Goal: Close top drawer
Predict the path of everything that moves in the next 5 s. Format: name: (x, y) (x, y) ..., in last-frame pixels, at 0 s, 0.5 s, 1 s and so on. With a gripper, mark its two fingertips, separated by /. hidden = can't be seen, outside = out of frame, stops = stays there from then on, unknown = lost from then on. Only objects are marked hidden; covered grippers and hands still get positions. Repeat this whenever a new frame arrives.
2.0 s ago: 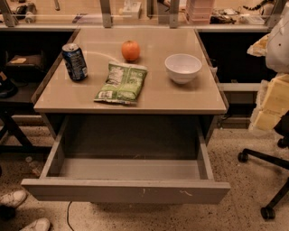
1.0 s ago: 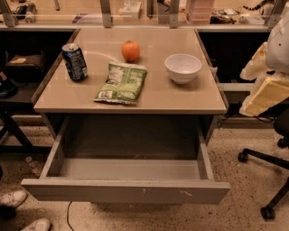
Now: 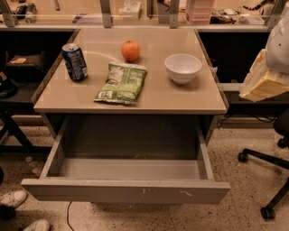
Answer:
robot gripper: (240, 91)/(241, 96) (252, 99)/(253, 104) (256, 117)/(256, 123) (255, 140)/(256, 146) (254, 162)/(255, 169) (227, 179)/(227, 186) (200, 195)/(199, 203) (195, 195)/(194, 202) (182, 196)/(182, 203) (174, 200)/(173, 207) (168, 197)/(167, 203)

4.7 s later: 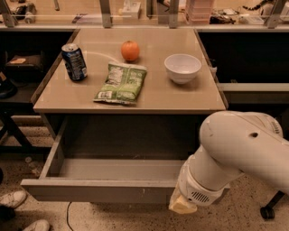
gray top drawer: (127, 162) (127, 162) (128, 159) (128, 156) (128, 155) (128, 148) (129, 141) (129, 138) (129, 138) stops
robot gripper: (171, 202)/(170, 208) (166, 194)/(165, 200) (163, 188)/(162, 194) (162, 184)/(161, 190) (163, 183)/(162, 189) (169, 171)/(161, 204) (175, 159)/(160, 219) (169, 166)/(160, 206) (163, 184)/(161, 191) (163, 171)/(162, 177) (163, 158)/(162, 164)

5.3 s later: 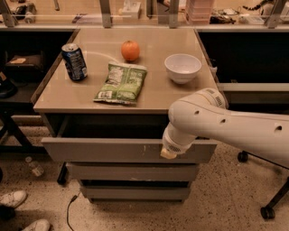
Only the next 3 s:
gray top drawer: (129, 135) (130, 133) (130, 130) stops
robot gripper: (163, 150)/(162, 155) (164, 149)/(162, 155) (164, 149)/(163, 154) (170, 136)/(161, 168) (174, 129)/(159, 180) outside outside

